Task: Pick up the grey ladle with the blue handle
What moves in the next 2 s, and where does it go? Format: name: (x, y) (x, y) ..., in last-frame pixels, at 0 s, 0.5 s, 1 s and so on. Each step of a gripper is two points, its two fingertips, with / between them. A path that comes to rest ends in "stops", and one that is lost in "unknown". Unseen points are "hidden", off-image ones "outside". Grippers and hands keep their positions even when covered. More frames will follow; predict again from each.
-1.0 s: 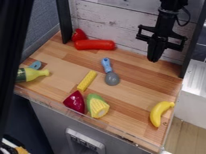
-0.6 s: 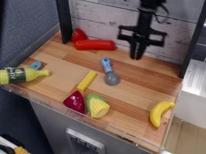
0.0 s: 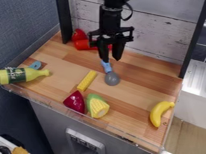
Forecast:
grey ladle with blue handle: (110, 73) (110, 73) (110, 73) (110, 73) (117, 70)
black robot gripper: (106, 62)/(117, 60) (100, 62)/(116, 59) (98, 62)/(122, 62) (103, 72)/(124, 70) (110, 72)/(120, 70)

